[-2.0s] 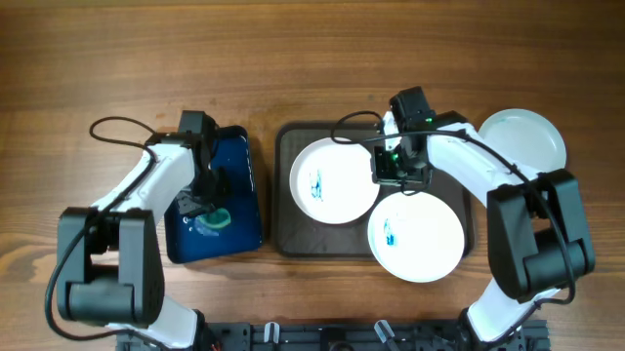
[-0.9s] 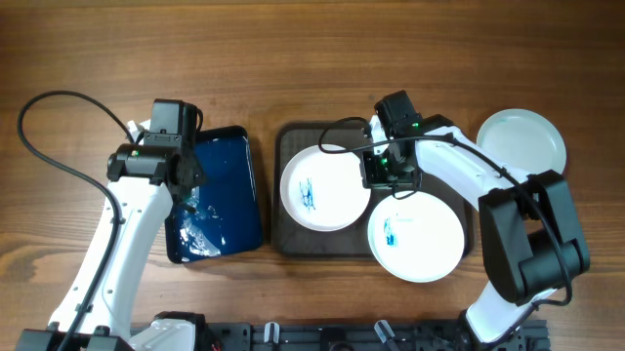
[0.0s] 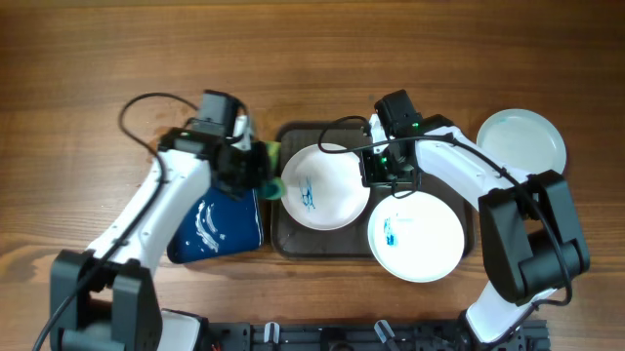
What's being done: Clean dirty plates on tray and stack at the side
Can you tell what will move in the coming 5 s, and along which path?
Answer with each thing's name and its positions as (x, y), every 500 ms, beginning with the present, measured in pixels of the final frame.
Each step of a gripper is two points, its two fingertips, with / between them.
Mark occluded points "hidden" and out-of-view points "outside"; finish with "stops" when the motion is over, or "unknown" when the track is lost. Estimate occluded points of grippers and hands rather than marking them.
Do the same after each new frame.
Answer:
green and yellow sponge: (270, 172) (322, 197) (321, 193) (311, 185) (305, 181) (329, 191) (314, 182) (329, 193) (334, 201) (321, 201) (307, 200)
robot's left gripper: (271, 177)/(271, 177) (333, 208)/(333, 208) (295, 199)/(295, 199) (342, 208)/(343, 208) (297, 183)/(297, 183) (342, 216)/(342, 216) (304, 178)/(304, 178) (328, 210)/(329, 210) (326, 189)/(326, 189) (298, 193)/(299, 193) (322, 212)/(322, 212)

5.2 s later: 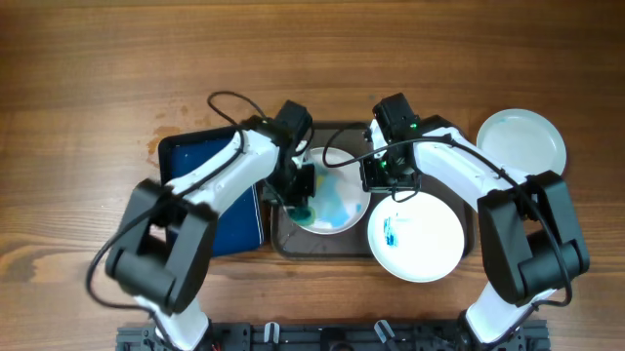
green and yellow sponge: (303, 200) (270, 178) (234, 177) (227, 175) (227, 174) (211, 163) (171, 155) (112, 163) (90, 174) (74, 181) (74, 181)
white plate with blue stain: (326, 190) (329, 176) (340, 158) (359, 151) (374, 152) (356, 159) (309, 168) (250, 170) (231, 166) (209, 156) (200, 148)
robot's left gripper: (307, 207)/(307, 207) (262, 174)/(262, 174) (231, 167)/(231, 167) (227, 166)/(227, 166) (227, 164)/(227, 163) (226, 158)/(227, 158) (156, 138)/(156, 138) (106, 155)/(106, 154) (64, 175)/(64, 174) stops
robot's right gripper: (368, 188)/(369, 188) (367, 171)/(368, 171) (383, 147)/(384, 147) (406, 135)/(407, 135) (422, 135)/(422, 134) (400, 145)/(401, 145) (358, 160)/(359, 160) (286, 139)/(286, 138) (269, 134)/(269, 134) (223, 127)/(224, 126) (196, 124)/(196, 124)

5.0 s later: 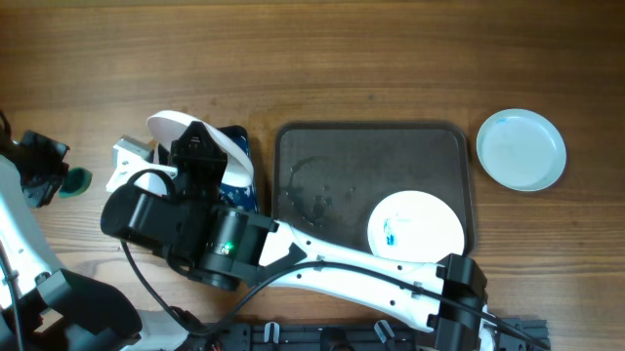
green and yellow sponge: (74, 181) (74, 181) (79, 179) (132, 162) (203, 146) (224, 147) stops
white plate with blue stain: (200, 148) (199, 148) (202, 165) (277, 146) (394, 85) (484, 106) (519, 140) (534, 151) (512, 140) stops
robot's left gripper: (65, 174)/(65, 174) (65, 174)/(65, 174) (66, 174)/(66, 173) (121, 149)/(121, 149) (201, 135)/(201, 135) (225, 136)/(226, 136) (225, 137)/(225, 137) stops
robot's right gripper: (196, 124)/(196, 124) (190, 123)/(190, 123) (205, 142)/(205, 141) (279, 119)/(280, 119) (446, 82)/(447, 82) (542, 114)/(543, 115) (571, 182)/(571, 182) (573, 179)/(573, 179) (539, 157)/(542, 162) (512, 149)/(519, 158) (473, 190)/(486, 201)

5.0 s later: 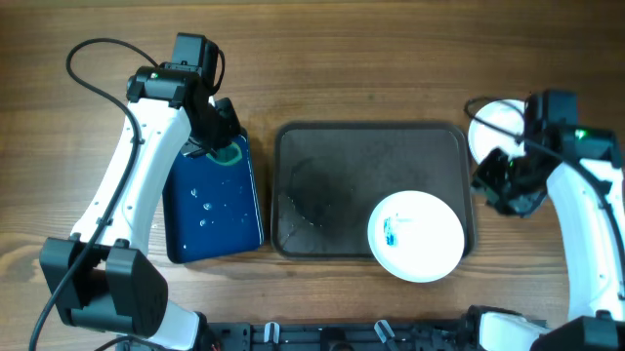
green and yellow sponge: (225, 151) (225, 151) (225, 151) (225, 152) (225, 152) (224, 153) (225, 173) (228, 208) (217, 207) (217, 191) (257, 179)
white plate with blue stain: (416, 236) (416, 236) (415, 234) (411, 230) (408, 225) (398, 209) (383, 189) (378, 189) (377, 187) (372, 185) (361, 184)
robot's left gripper: (224, 141)/(225, 141) (225, 139)/(225, 139) (224, 140)/(225, 139) (224, 140)/(225, 140) (224, 140)/(225, 140) (224, 143)/(224, 143) (226, 150)/(227, 150) (231, 204)/(231, 204) (222, 202)/(222, 202) (177, 178)/(177, 178) (183, 176)/(183, 176)
robot's right gripper: (473, 190)/(486, 201) (441, 239)/(455, 252) (428, 253)/(439, 264) (450, 252)/(466, 266) (436, 249)/(450, 263) (430, 240)/(431, 241) (418, 212)/(418, 212) (414, 212)/(414, 212) stops

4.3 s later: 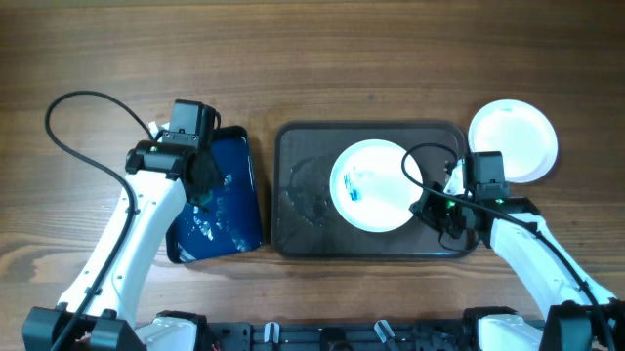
green and yellow sponge: (201, 195) (241, 184) (281, 173) (314, 167) (320, 185) (326, 200) (332, 202) (338, 203) (334, 197) (328, 189) (335, 196)
white plate with blue stain: (376, 185) (366, 185) (355, 184) (347, 185) (346, 194) (346, 202) (348, 203) stops
robot's left gripper: (192, 182)/(192, 182) (170, 176)/(171, 176) (254, 174)/(254, 173) (328, 176)/(328, 176) (327, 205)/(327, 205) (334, 211)/(334, 211) (356, 215)/(357, 214) (328, 210)/(328, 210) (373, 227)/(373, 227) (327, 195)/(328, 195) (325, 199)/(326, 199)
robot's right gripper: (412, 209)/(412, 209) (411, 208)/(411, 209) (412, 217)/(412, 217) (376, 210)/(376, 210) (380, 216)/(380, 217) (388, 213)/(388, 213) (391, 216)/(391, 216) stops

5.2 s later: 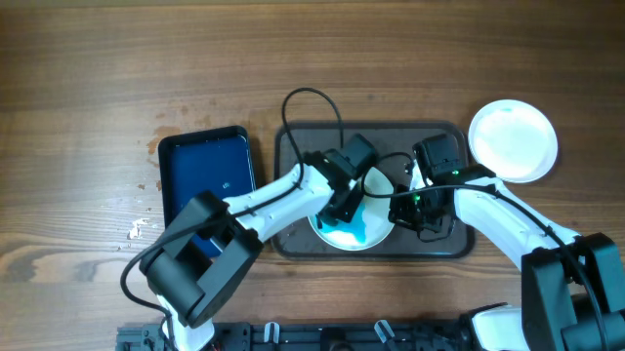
green and yellow sponge: (341, 203) (340, 195) (350, 194) (362, 204) (350, 209) (337, 204) (323, 192) (271, 173) (186, 179) (158, 176) (136, 174)
white plate with blue stain: (352, 206) (351, 206) (351, 206) (351, 207) (350, 206) (349, 205) (349, 205) (343, 193) (323, 165) (280, 157) (245, 151)
robot's left gripper: (337, 209)/(338, 210) (341, 208)/(341, 208) (351, 195)/(351, 195) (375, 214)/(375, 214) (341, 209)/(341, 209) (322, 199)/(322, 199) (320, 203)/(320, 203) (293, 172)/(293, 172) (175, 170)/(176, 169) (149, 165)/(149, 165) (117, 168)/(117, 167)
robot's right gripper: (392, 221)/(392, 221) (392, 221)/(392, 221) (392, 221)/(393, 221) (393, 222)/(393, 222) (393, 222)/(393, 222) (391, 219)/(391, 219) (391, 219)/(391, 219) (390, 216)/(391, 216) (373, 170)/(373, 170) (336, 140)/(337, 140) (282, 131)/(283, 130)

